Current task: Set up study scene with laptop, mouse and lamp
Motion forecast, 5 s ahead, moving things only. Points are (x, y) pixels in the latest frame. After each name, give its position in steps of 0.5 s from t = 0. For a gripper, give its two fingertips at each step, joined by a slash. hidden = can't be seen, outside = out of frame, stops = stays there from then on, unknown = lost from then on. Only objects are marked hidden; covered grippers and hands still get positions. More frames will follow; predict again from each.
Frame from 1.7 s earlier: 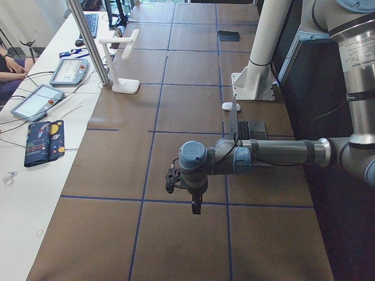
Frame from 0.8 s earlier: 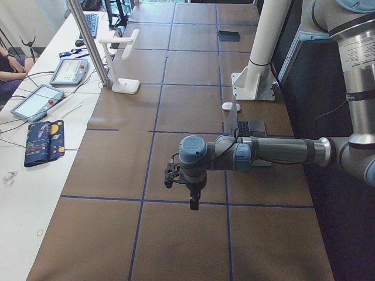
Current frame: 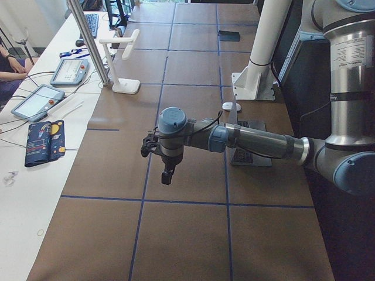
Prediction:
grey laptop: (247, 140) (247, 140) (247, 140) (247, 140) (247, 140) (247, 140) (245, 139) (243, 138) (240, 136) (221, 128) (201, 120)
robot's left gripper: (167, 180)/(175, 161) (168, 158)/(180, 143) (176, 133)/(191, 124) (204, 111)/(220, 105) (223, 108)/(239, 103) (227, 114)/(243, 111) (230, 117)/(242, 114) (228, 114)/(229, 114) (220, 111)/(221, 111) (210, 107)/(211, 107) (189, 90)/(190, 90)

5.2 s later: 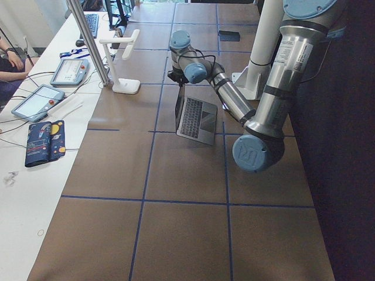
grey laptop: (195, 117) (173, 107) (159, 102) (154, 100) stops
robot's left gripper: (181, 86)/(182, 86) (159, 77)/(160, 77) (145, 73)/(146, 74) (142, 75)/(144, 75) (137, 67)/(150, 70) (147, 73)/(164, 74) (162, 101)/(178, 96) (174, 139)/(186, 128) (179, 158)/(190, 145) (177, 178)/(188, 164) (177, 179)/(188, 165)
robot's right gripper: (203, 3)/outside (203, 3)/outside (203, 4)/outside (203, 4)/outside (203, 4)/outside (203, 4)/outside (201, 4)/outside (200, 8)/(198, 5) (206, 20)/(205, 16) (215, 27)/(214, 24) (220, 30)/(219, 26)

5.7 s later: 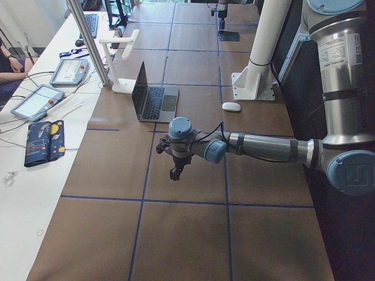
black mouse pad: (229, 36) (229, 36) (230, 36) (224, 40) (213, 46) (198, 57) (184, 68) (176, 73) (172, 74) (169, 75) (169, 75)
robot's left gripper: (178, 179)/(188, 164) (178, 179)/(188, 165) (178, 179)/(188, 165) (178, 179)/(188, 165) (178, 179)/(188, 165) (178, 179)/(188, 165) (178, 179)/(187, 164) (178, 179)/(187, 164) (178, 179)/(187, 164) (176, 174)/(185, 159) (174, 152)/(182, 137)
robot's right gripper: (223, 35)/(222, 31) (223, 35)/(222, 33) (223, 34)/(223, 34) (218, 35)/(218, 35) (207, 41)/(207, 41) (191, 50)/(191, 50) (178, 61)/(178, 61) (168, 67)/(168, 67) (164, 66)/(164, 66) (163, 66)/(165, 63) (166, 55)/(168, 48)

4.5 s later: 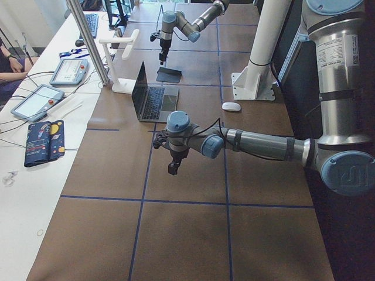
white computer mouse: (231, 107) hidden hidden hidden (231, 107) (231, 107) (231, 107) (231, 107) (231, 107) (225, 98) (214, 87)
robot's left gripper: (176, 174)/(185, 159) (174, 152)/(182, 137) (192, 130)/(196, 117) (211, 120)/(212, 108) (230, 112)/(230, 100) (233, 107)/(232, 97) (231, 111)/(231, 101) (232, 111)/(231, 101) (231, 111)/(231, 104) (229, 106)/(228, 99) (216, 91)/(216, 84)
robot's right gripper: (163, 66)/(165, 63) (166, 55)/(168, 48) (176, 32)/(174, 25) (190, 10)/(186, 5) (198, 2)/outside stops

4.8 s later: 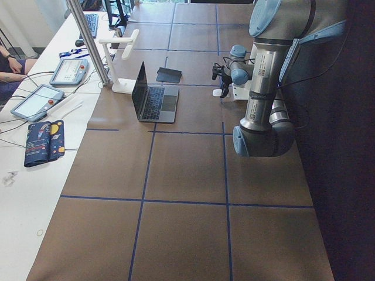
white computer mouse: (221, 93) (201, 76) (187, 72) (174, 69) (169, 69) stops
robot's left gripper: (221, 97)/(221, 90) (202, 82)/(202, 75) (182, 72)/(182, 67) (171, 72)/(170, 66) (168, 72)/(168, 63) (170, 75)/(170, 65) (180, 87)/(182, 77) (182, 102)/(188, 92) (173, 133)/(181, 120) (176, 177)/(184, 160) (196, 208)/(200, 187)

